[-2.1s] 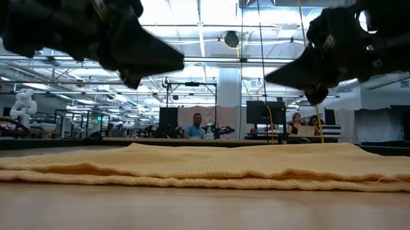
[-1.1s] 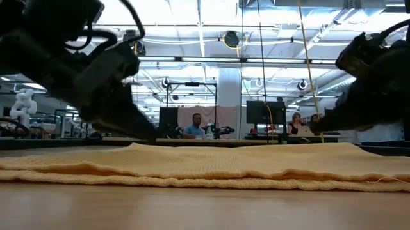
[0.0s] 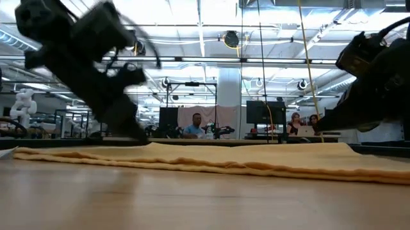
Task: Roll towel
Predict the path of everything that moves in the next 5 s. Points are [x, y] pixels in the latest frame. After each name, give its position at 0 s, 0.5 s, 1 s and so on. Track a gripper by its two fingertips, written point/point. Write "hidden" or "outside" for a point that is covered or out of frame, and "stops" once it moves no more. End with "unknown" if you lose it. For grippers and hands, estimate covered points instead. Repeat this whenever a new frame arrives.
yellow waffle towel: [229, 157] [231, 157] [235, 157] [249, 158] [255, 160] stops
robot's left gripper: [144, 139]/[147, 142] [117, 148]/[118, 145] [111, 171]/[112, 172] [121, 166]/[121, 171] [88, 147]/[83, 149] [112, 112]/[109, 109] [149, 95]/[146, 90] [165, 85]/[163, 80] [161, 84]/[159, 79] [159, 84]/[157, 78] [154, 93]/[152, 90]
robot's right gripper: [312, 128]/[312, 128] [324, 132]/[324, 132] [317, 144]/[317, 144] [327, 171]/[327, 171] [334, 164]/[334, 164] [337, 132]/[337, 132] [404, 127]/[393, 124] outside/[401, 138] outside/[402, 147] outside/[396, 147] outside/[399, 135]

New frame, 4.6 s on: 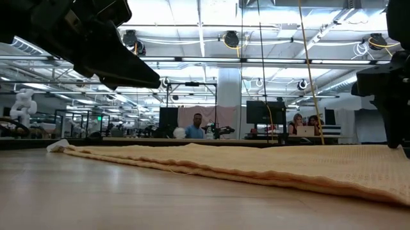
yellow waffle towel: [258, 160] [258, 160] [258, 160] [258, 160] [258, 160] [259, 160] [261, 169] [258, 171] [258, 171] [254, 169] [224, 163]
robot's left gripper: [159, 83]/[157, 78] [153, 98]/[150, 95] [147, 107]/[144, 107] [147, 109]/[142, 110] [126, 160]/[117, 164] [120, 173]/[111, 181] [104, 163]/[95, 168] [107, 97]/[91, 91] [147, 85]/[108, 86] [148, 186]/[137, 198] [91, 166]/[76, 174]
robot's right gripper: outside/[395, 149] outside/[398, 130] [381, 57]/[361, 75] [400, 134]/[366, 141] [346, 129]/[337, 128] [339, 151]/[335, 148] [317, 184]/[317, 184] [281, 130]/[281, 130] [301, 112]/[301, 112] [369, 140]/[369, 140] outside

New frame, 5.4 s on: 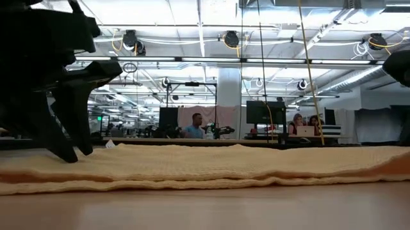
robot's left gripper: [87, 154]/[72, 161] [81, 154]/[67, 161] [84, 136]/[72, 141] [60, 123]/[41, 126] outside outside outside outside outside [2, 148]/outside outside
robot's right gripper: outside/[404, 150] outside outside/[394, 134] outside [391, 40]/[388, 42] outside [151, 74]/[152, 76] [128, 102]/[128, 103] [138, 120]/[139, 121] [127, 105]/[127, 106] [107, 127]/[108, 128]

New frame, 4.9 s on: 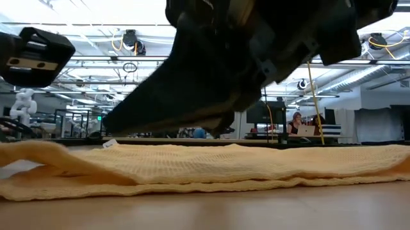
yellow waffle towel: [209, 164] [209, 165] [209, 165] [209, 167] [209, 167] [209, 167] [217, 162] [218, 161] stops
robot's left gripper: outside [17, 143]/[13, 144] [9, 135]/[4, 135] outside [52, 170]/outside [34, 222]/outside [54, 182]/[51, 184] [102, 111]/[100, 112] [97, 111]/[95, 112] [97, 108]/[95, 108] [84, 64]/[51, 46]
robot's right gripper: [107, 122]/[108, 123] [113, 145]/[114, 145] [129, 178]/[130, 178] [134, 181]/[134, 181] [134, 180]/[134, 180] [133, 180]/[134, 180] [140, 133]/[141, 134] [133, 106]/[148, 106] [109, 121]/[127, 121] [112, 123]/[113, 123] [111, 121]/[111, 121]

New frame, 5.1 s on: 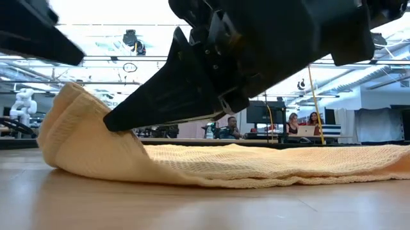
yellow waffle towel: [217, 159] [215, 158] [213, 158] [211, 157] [205, 157] [201, 159] [200, 160] [200, 160] [200, 160] [200, 161] [199, 163]
robot's left gripper: [78, 58]/[35, 29] [74, 107]/[34, 98] [92, 109]/[79, 105] [91, 111]/[89, 110] [41, 112]/[39, 113] [8, 124]/[6, 124] [6, 124]/[5, 124] [5, 125]/[4, 126] [5, 125]/[4, 126] [10, 126]/[8, 127] outside
robot's right gripper: [110, 119]/[110, 119] [107, 113]/[107, 113] [104, 107]/[104, 107] [101, 101]/[101, 101] [135, 105]/[139, 108] outside outside outside/[401, 122] outside/[387, 142] outside/[381, 160] outside

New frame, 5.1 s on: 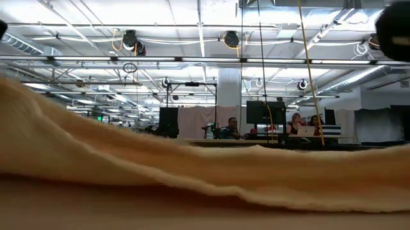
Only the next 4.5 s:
yellow waffle towel: [199, 164] [191, 88] [190, 77] [180, 73] [187, 79] [184, 89] [193, 110] [192, 111] [193, 117] [197, 129]
robot's left gripper: outside outside outside outside outside outside [69, 48]/[69, 48] [77, 42]/[77, 41] [73, 38]/[72, 37] [65, 70]/[65, 70]
robot's right gripper: outside outside outside outside outside outside [311, 13]/[311, 13] [306, 20]/[306, 20] [296, 35]/[296, 35] [315, 85]/[315, 85]

